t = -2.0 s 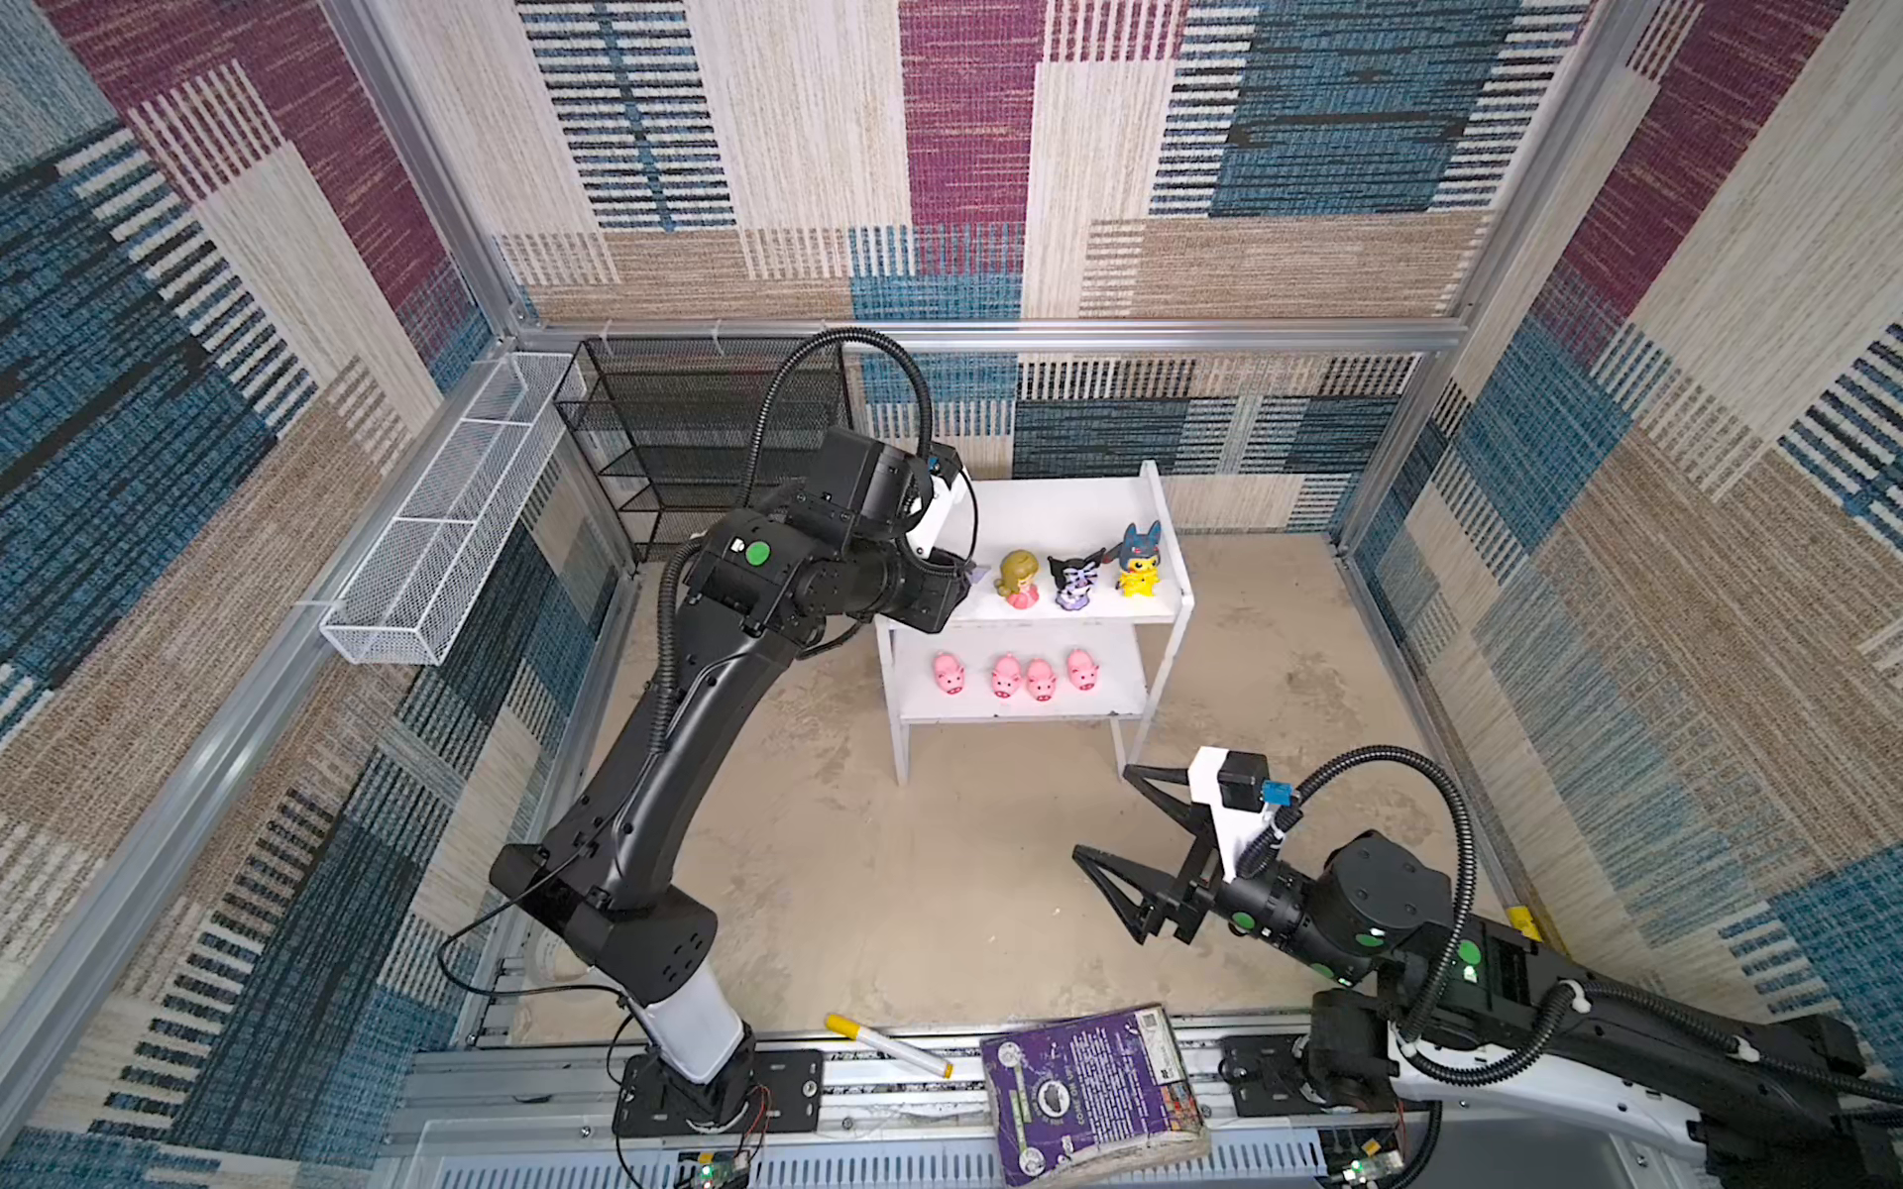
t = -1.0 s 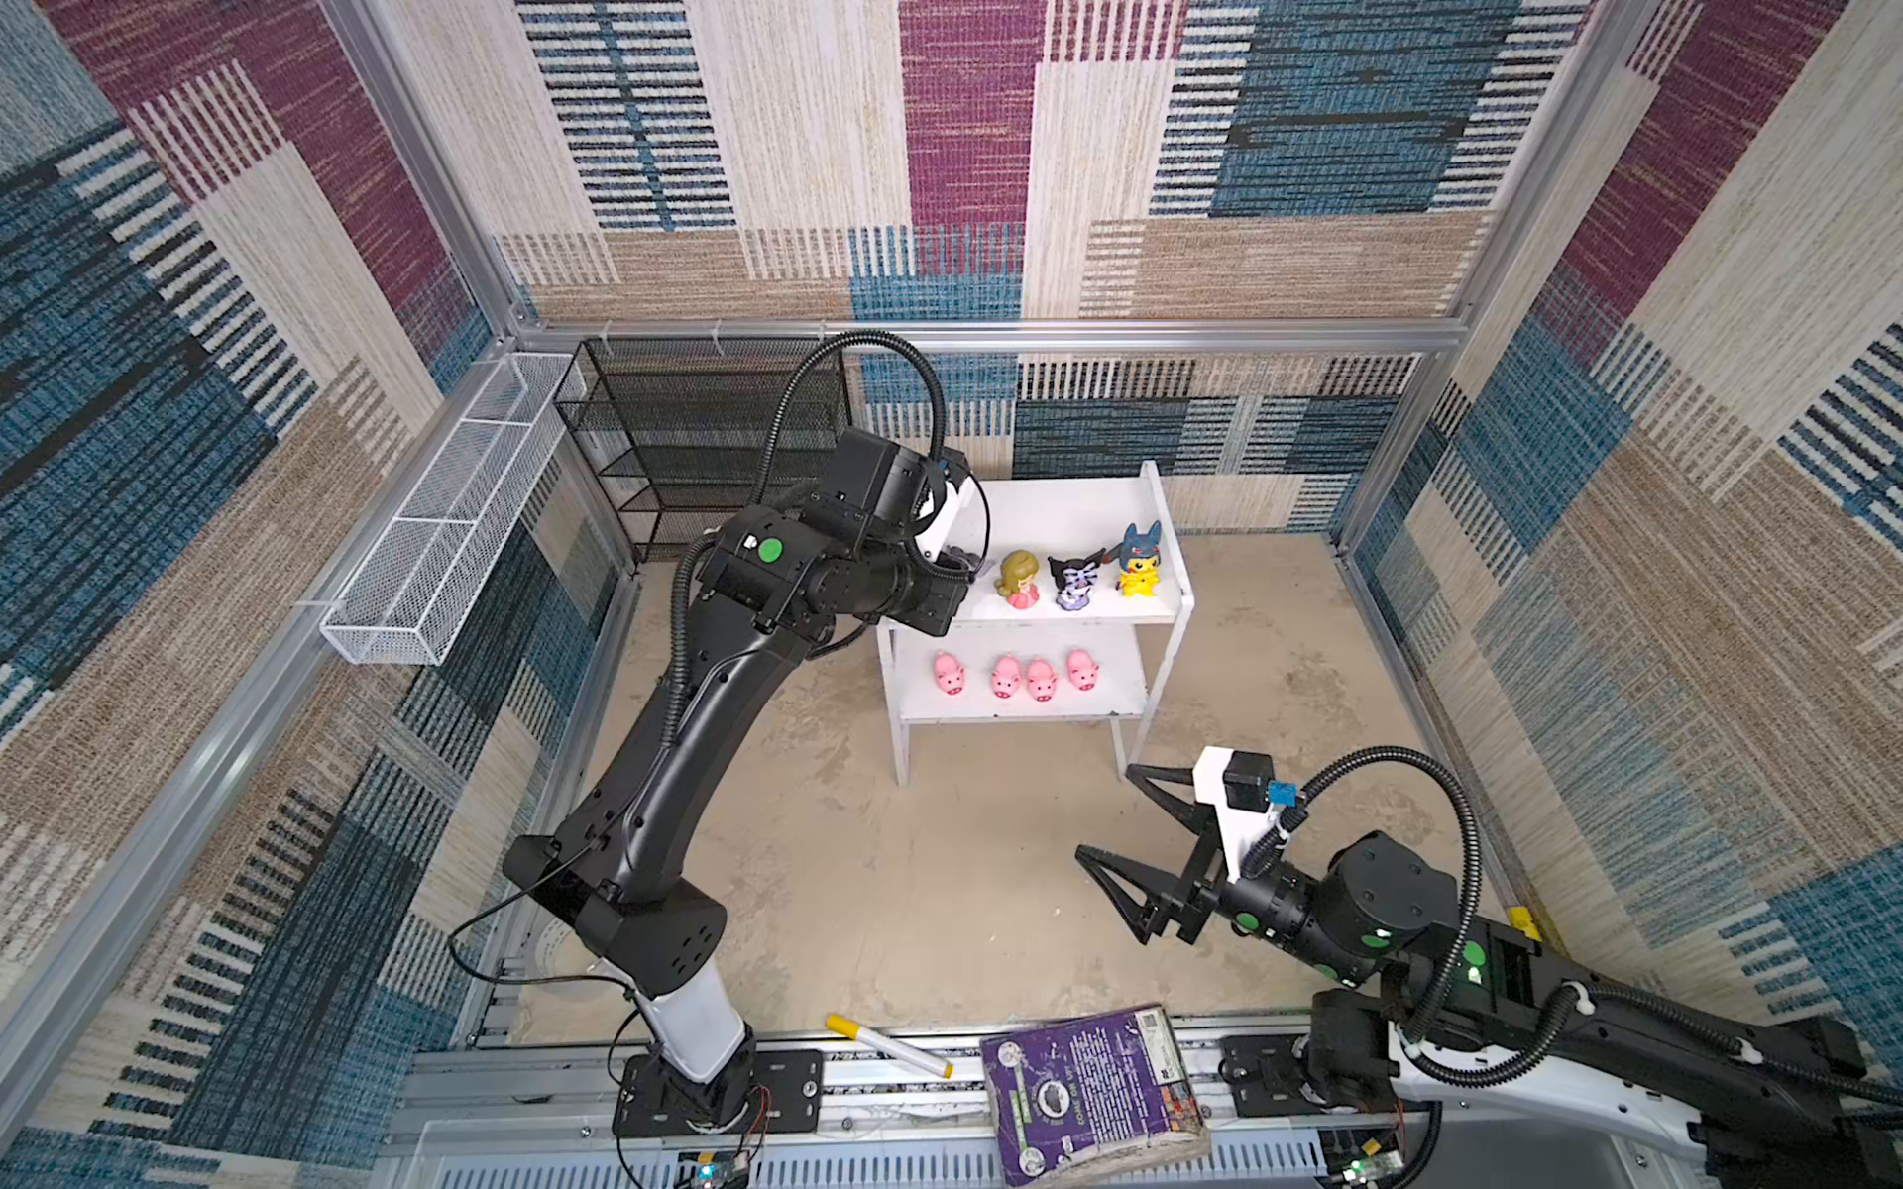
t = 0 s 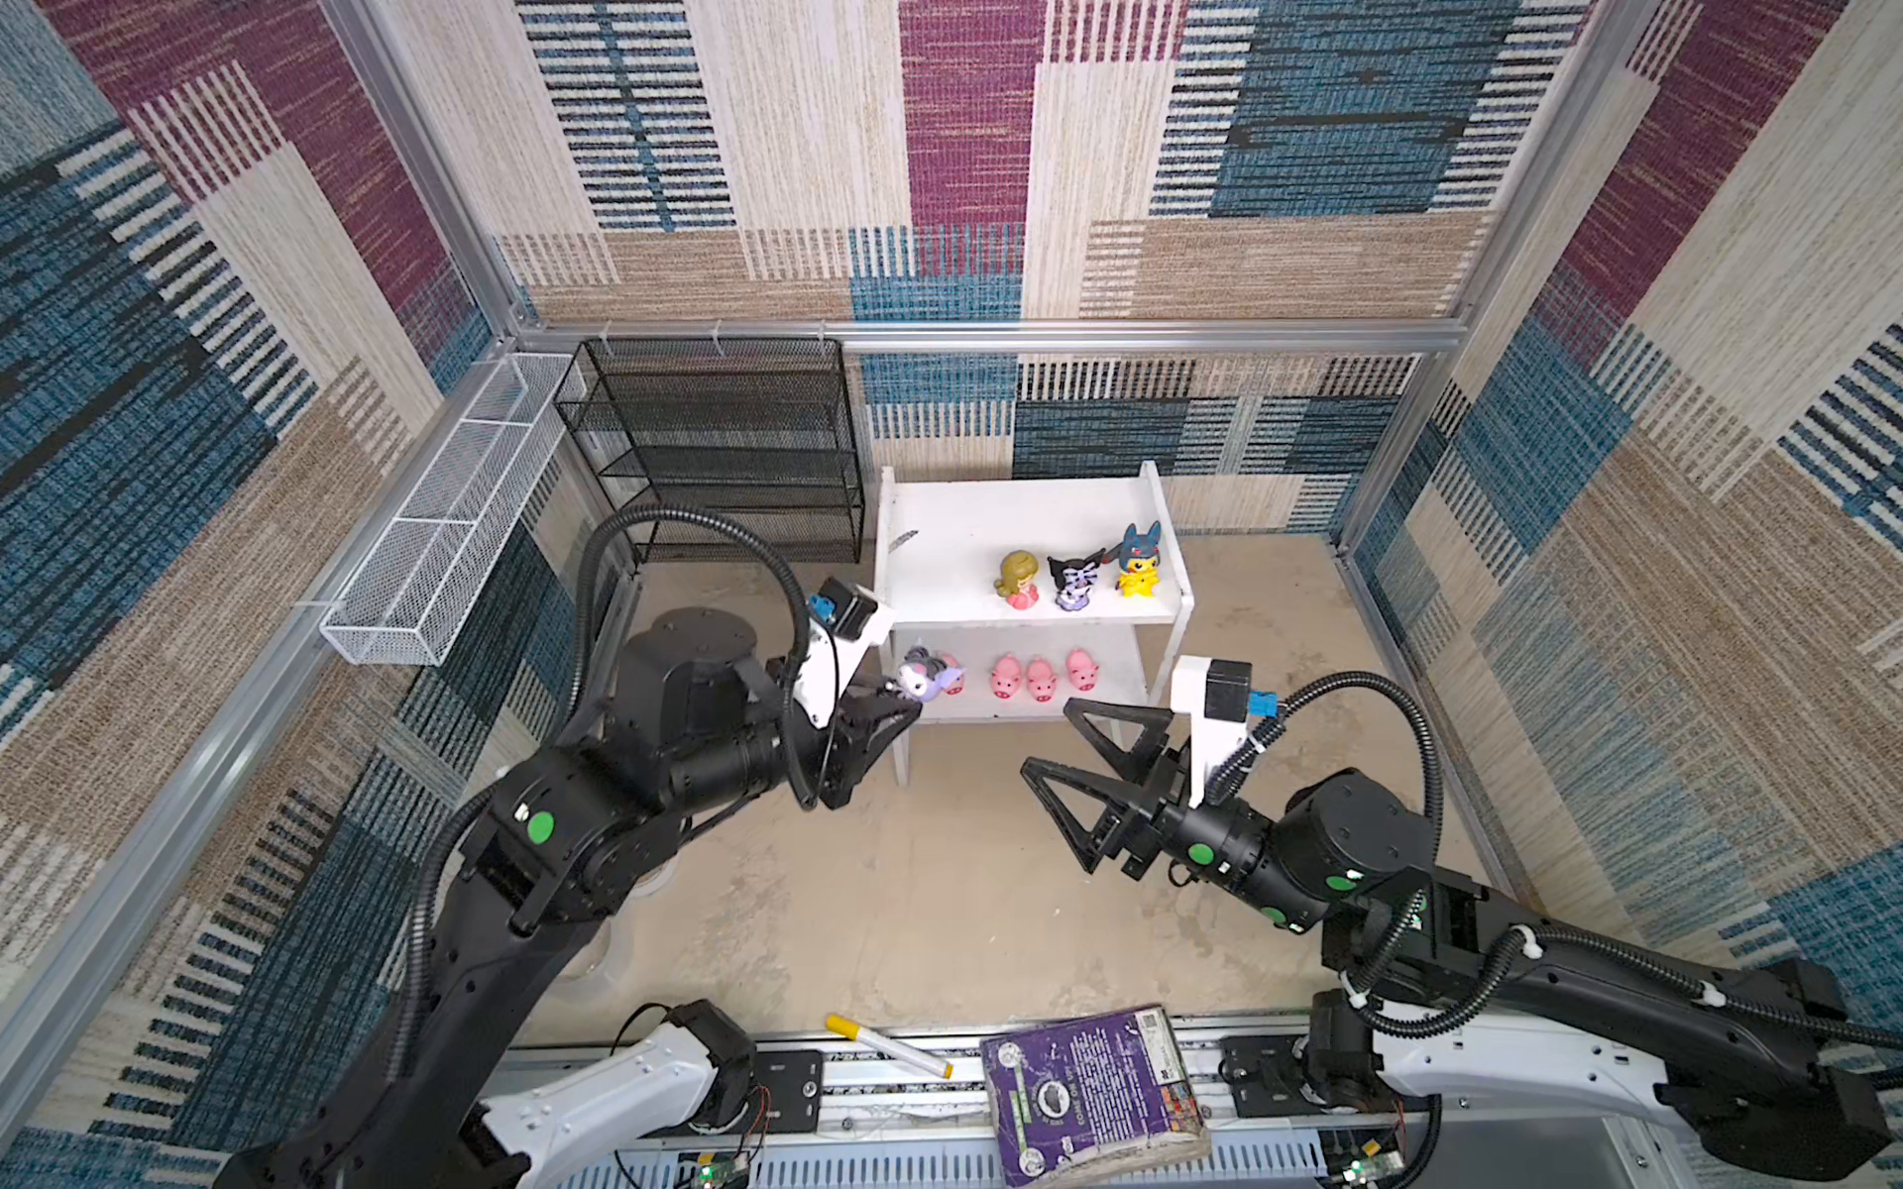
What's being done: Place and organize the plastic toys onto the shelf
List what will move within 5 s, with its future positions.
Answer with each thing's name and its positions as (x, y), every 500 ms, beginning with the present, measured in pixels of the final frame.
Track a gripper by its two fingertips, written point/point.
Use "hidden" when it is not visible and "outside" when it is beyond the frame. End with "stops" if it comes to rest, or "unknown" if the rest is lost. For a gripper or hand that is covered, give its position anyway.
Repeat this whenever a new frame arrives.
purple and white figurine: (928, 675) (943, 728) (957, 738) (972, 728) (990, 782) (1008, 877) (1021, 932) (1024, 927) (1027, 923) (1025, 879) (994, 731)
robot's left gripper: (896, 687)/(917, 706) (934, 745)/(949, 771) (942, 744)/(957, 770) (950, 735)/(968, 762) (940, 765)/(961, 851) (975, 833)/(971, 912) (990, 859)/(984, 914) (992, 879)/(987, 913) (996, 898)/(995, 903) (995, 874)/(995, 878) (956, 685)/(957, 688)
robot's right gripper: (1026, 765)/(1065, 708) (971, 759)/(1000, 713) (944, 746)/(965, 718) (944, 734)/(956, 716) (984, 813)/(991, 777) (1005, 950)/(991, 900) (1009, 968)/(992, 918) (1011, 962)/(995, 911) (1012, 957)/(998, 906) (1029, 980)/(1002, 862) (1097, 967)/(1080, 849)

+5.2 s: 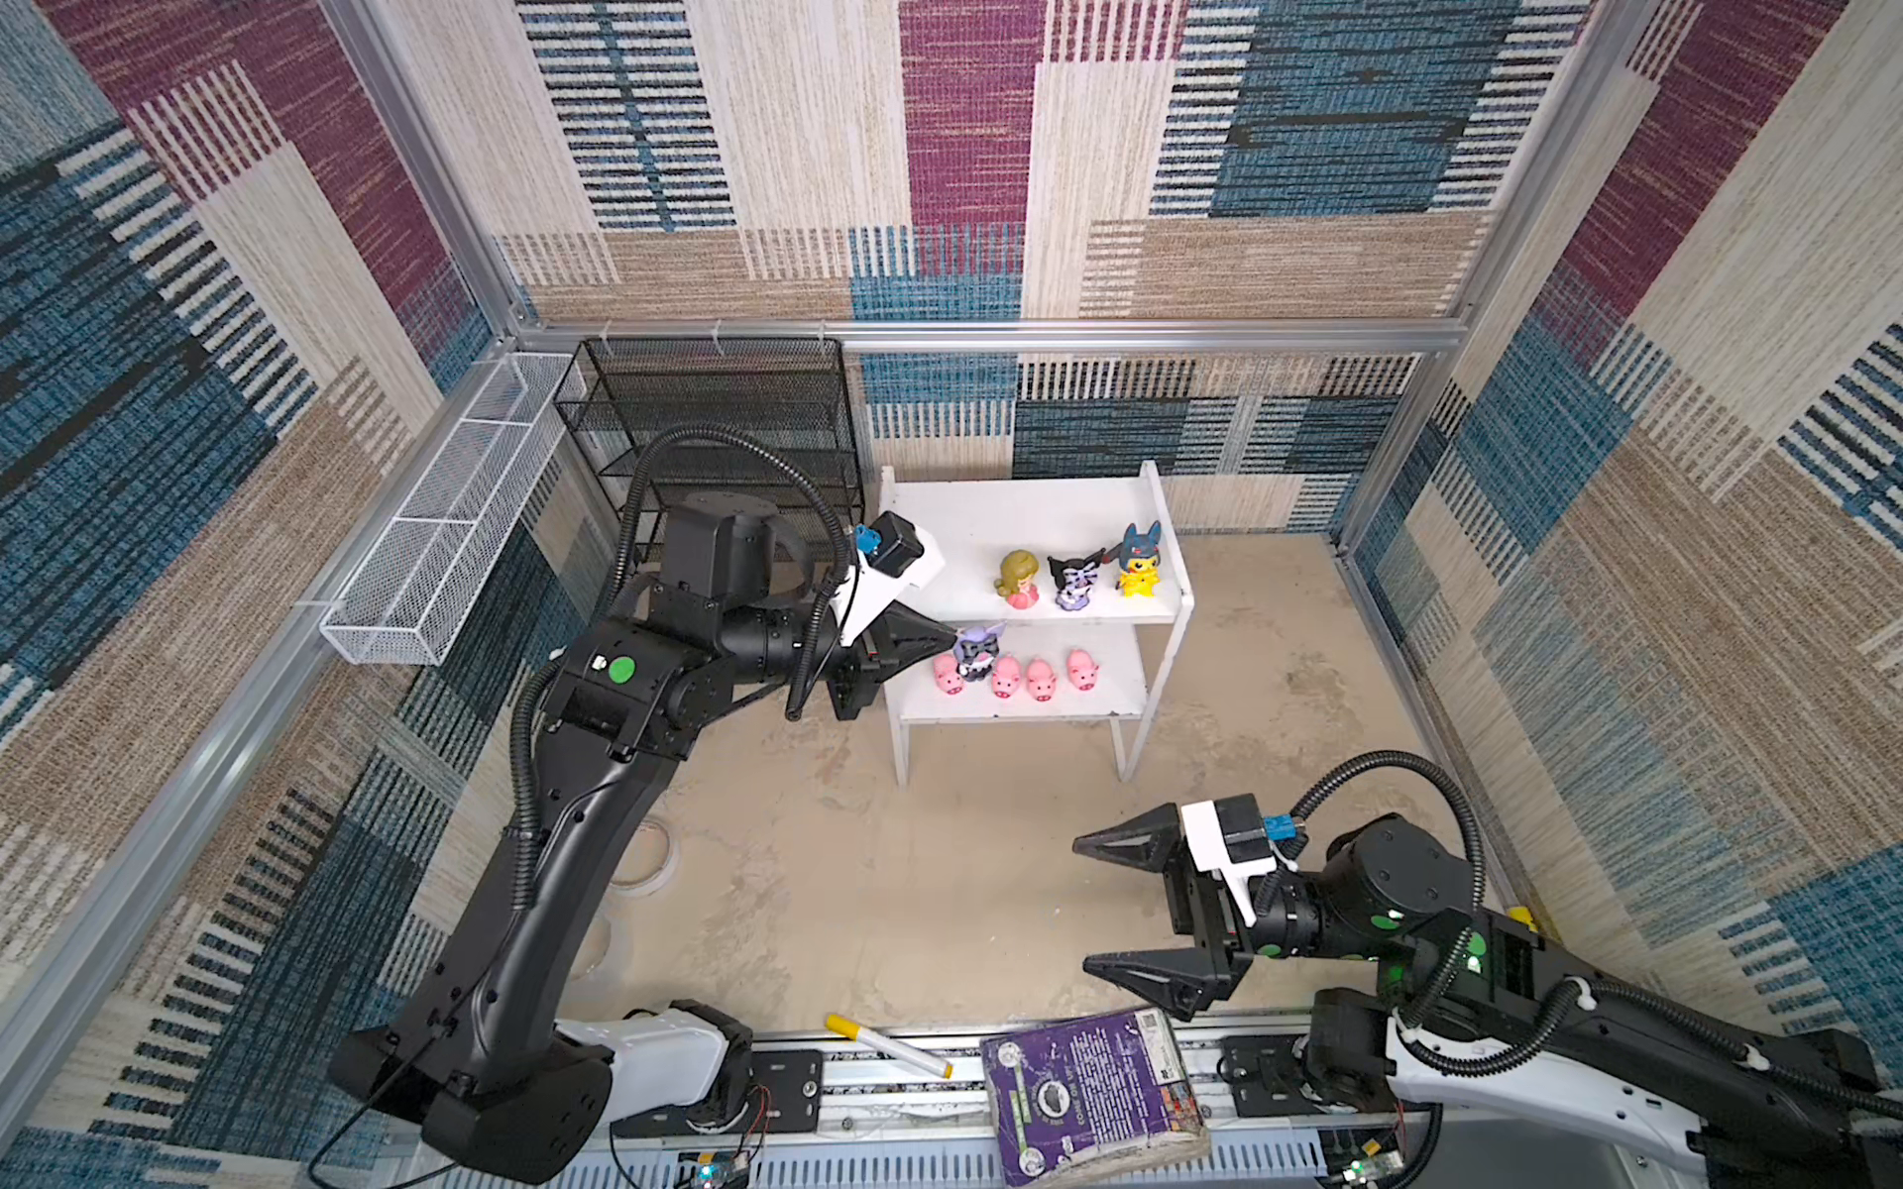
purple and white figurine: (975, 651) (960, 595) (956, 581) stops
robot's left gripper: (952, 639)/(953, 642) (933, 578)/(933, 580) (923, 552)/(924, 555) (927, 557)/(928, 559) (926, 562)/(927, 564) (925, 560)/(929, 567) (920, 551)/(934, 575) (907, 531)/(934, 577) (780, 580)/(864, 619) (673, 703)/(762, 689) (676, 735)/(755, 720)
robot's right gripper: (1084, 963)/(1073, 850) (1082, 954)/(1076, 845) (1068, 943)/(1069, 839) (1068, 943)/(1070, 839) (1070, 944)/(1071, 841) (1072, 944)/(1073, 841) (1070, 944)/(1071, 842) (1060, 885)/(1088, 797) (1156, 775)/(1238, 776) (1252, 756)/(1338, 800) (1289, 701)/(1362, 741)

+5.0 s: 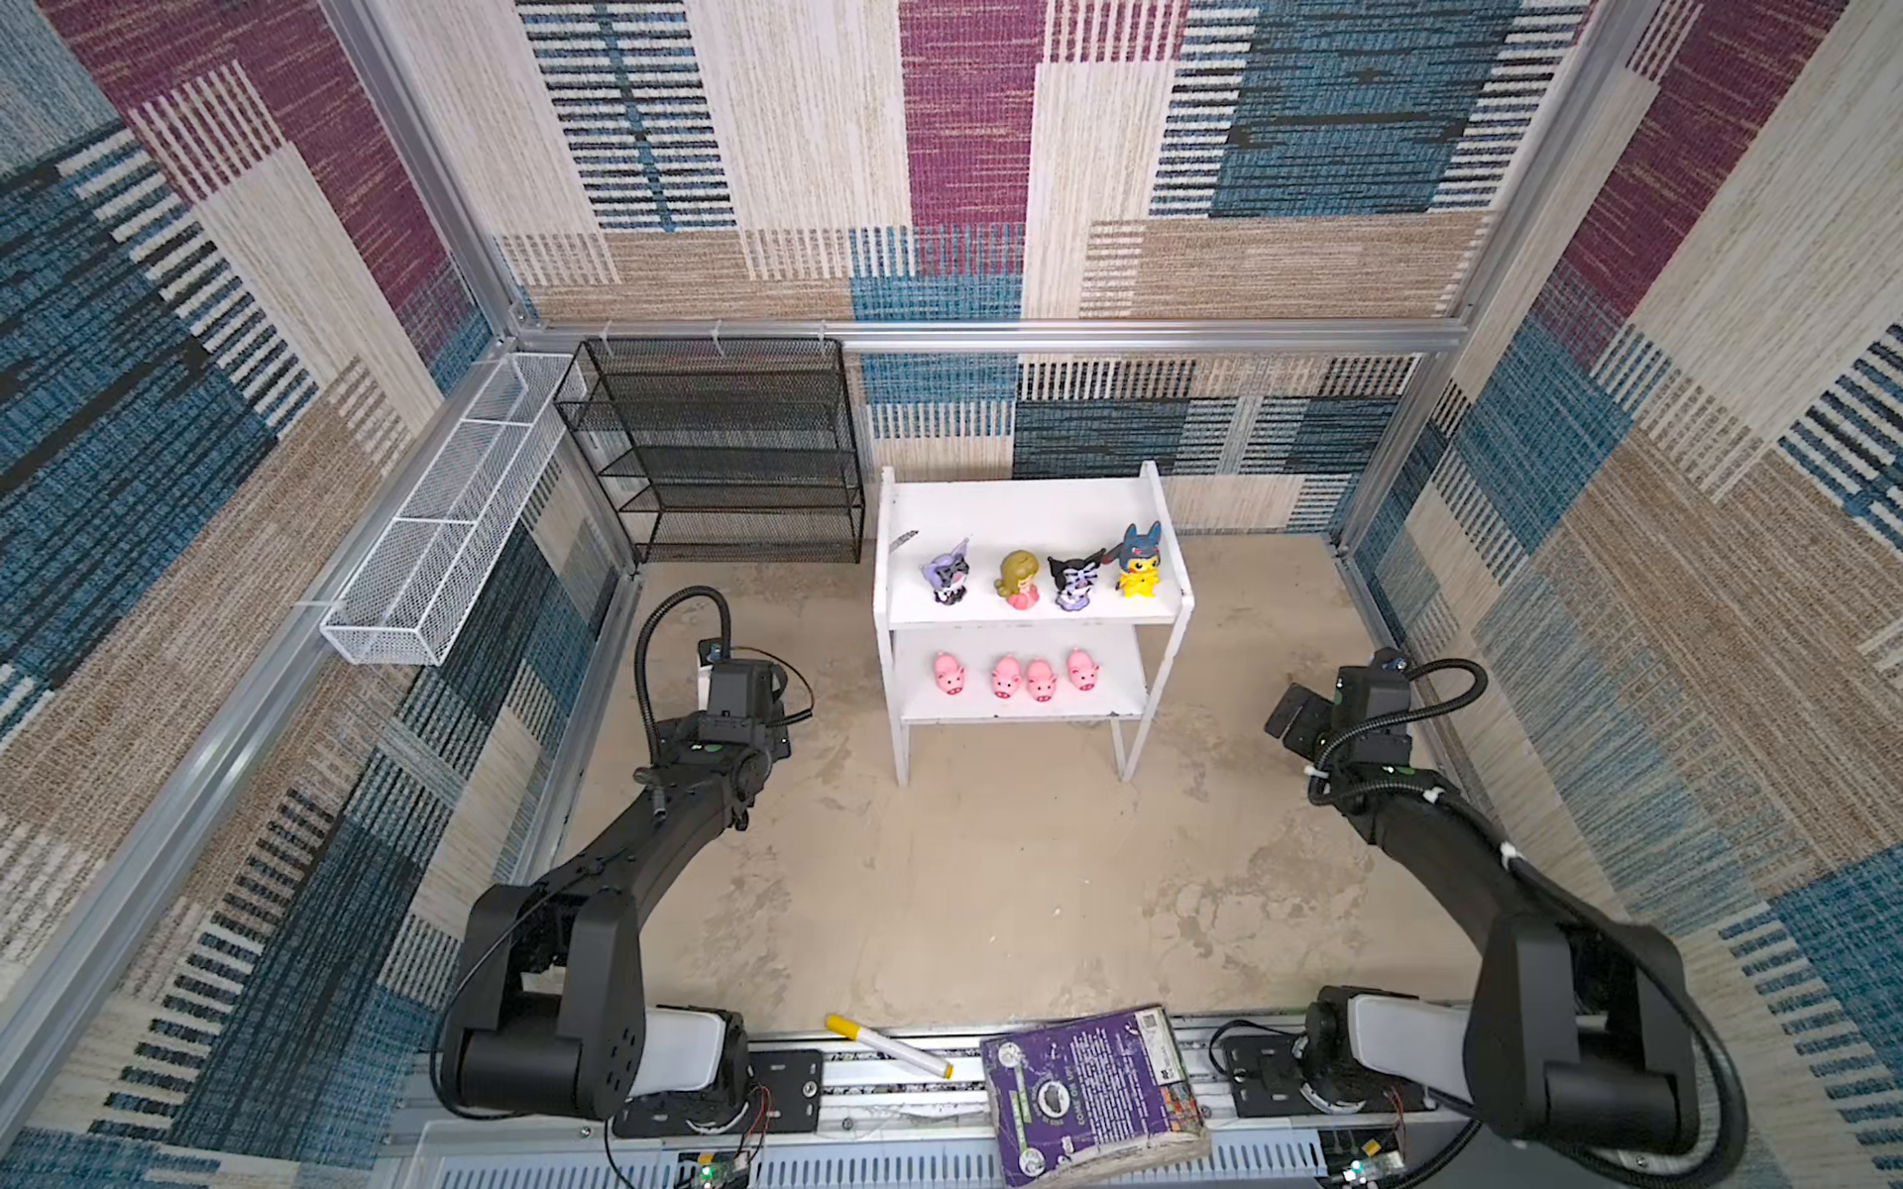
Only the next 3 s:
robot's left gripper: (676, 735)/(755, 720) (703, 741)/(777, 733) (711, 722)/(785, 714) stops
robot's right gripper: (1289, 701)/(1362, 741) (1266, 667)/(1333, 695) (1258, 695)/(1331, 713) (1238, 691)/(1316, 699) stops

